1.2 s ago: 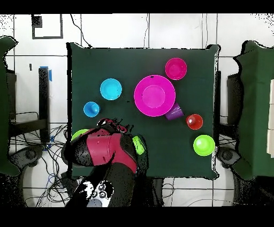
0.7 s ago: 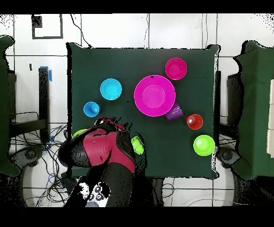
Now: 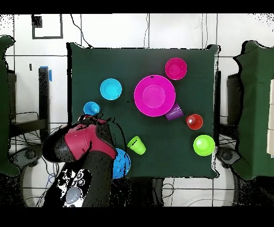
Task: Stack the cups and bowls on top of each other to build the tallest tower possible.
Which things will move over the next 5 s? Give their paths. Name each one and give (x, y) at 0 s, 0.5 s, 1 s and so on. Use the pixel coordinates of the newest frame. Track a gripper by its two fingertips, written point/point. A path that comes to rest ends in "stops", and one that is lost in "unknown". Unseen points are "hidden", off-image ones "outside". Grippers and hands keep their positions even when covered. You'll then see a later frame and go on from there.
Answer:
gripper: (100, 114)/(109, 117) (93, 112)/(101, 115) (86, 111)/(94, 113) (86, 107)/(94, 110) (83, 108)/(91, 110) (77, 114)/(85, 116) (69, 117)/(78, 119) (66, 127)/(76, 129) (64, 137)/(74, 139) (72, 138)/(82, 140) (81, 132)/(89, 134)

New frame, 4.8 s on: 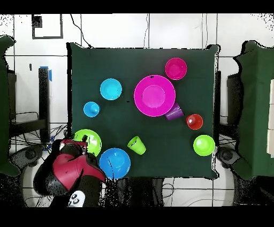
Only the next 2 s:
gripper: (76, 134)/(85, 135) (87, 133)/(95, 135) (94, 134)/(102, 135) (96, 129)/(104, 130) (95, 125)/(103, 126)

